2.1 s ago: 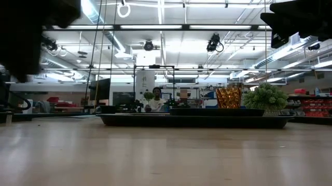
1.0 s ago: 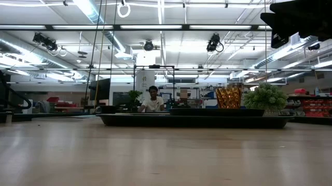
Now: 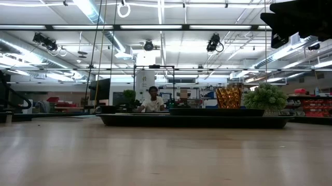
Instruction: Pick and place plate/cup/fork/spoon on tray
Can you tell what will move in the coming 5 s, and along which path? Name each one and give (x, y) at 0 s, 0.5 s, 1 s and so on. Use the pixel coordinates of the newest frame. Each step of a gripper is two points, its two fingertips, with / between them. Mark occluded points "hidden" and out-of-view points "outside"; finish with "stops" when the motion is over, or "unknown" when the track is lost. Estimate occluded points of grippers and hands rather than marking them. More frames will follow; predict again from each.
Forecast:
spoon with wooden handle: hidden hidden hidden (83, 90) (112, 94) (141, 104) (138, 113) (136, 115) stops
robot's left gripper: outside outside outside (41, 86)/(47, 86) (131, 95)/(135, 95) (139, 107)/(143, 107) (136, 115)/(141, 115) (144, 107)/(150, 108) (192, 82)/(195, 83) (213, 52)/(217, 52) (185, 57)/(190, 57)

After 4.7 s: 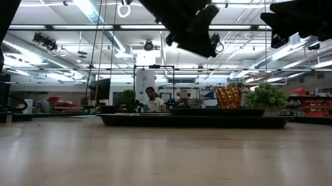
robot's left gripper: (210, 56)/(215, 55) (166, 51)/(168, 50) (122, 53)/(120, 52) (97, 58)/(93, 55) (86, 64)/(80, 62) (86, 58)/(81, 55) (88, 52)/(83, 49) stops
robot's right gripper: (274, 23)/(265, 30) (274, 23)/(265, 30) (274, 23)/(265, 30) (274, 23)/(265, 30) (274, 23)/(265, 30) (274, 23)/(265, 30) (274, 23)/(265, 30) (274, 23)/(265, 30) (274, 21)/(265, 30) (260, 40)/(256, 47) (252, 55)/(252, 61)

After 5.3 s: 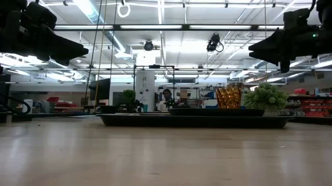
robot's right gripper: (252, 59)/(253, 64) (256, 71)/(259, 75) (259, 71)/(263, 75) stops

